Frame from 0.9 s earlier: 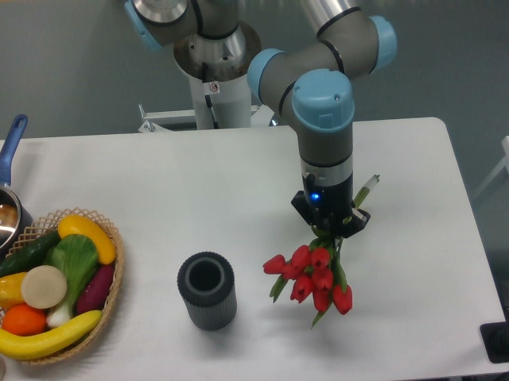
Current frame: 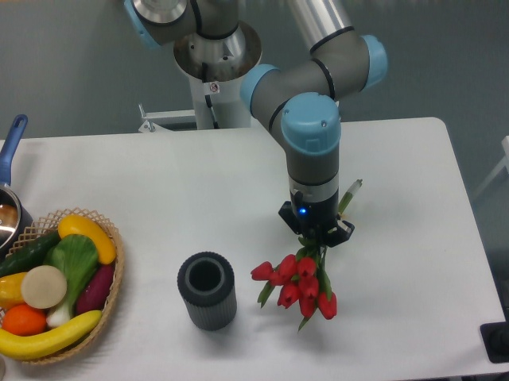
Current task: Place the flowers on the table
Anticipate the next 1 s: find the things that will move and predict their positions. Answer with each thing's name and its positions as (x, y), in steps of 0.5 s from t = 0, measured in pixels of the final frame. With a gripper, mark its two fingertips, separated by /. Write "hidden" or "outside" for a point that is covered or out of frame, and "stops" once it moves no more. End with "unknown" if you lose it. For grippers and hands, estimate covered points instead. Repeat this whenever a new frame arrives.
bunch of red tulips: (307, 268) (295, 273) (283, 281)
robot gripper: (311, 241)/(322, 246) (301, 248)/(311, 252) (288, 255)/(306, 263)

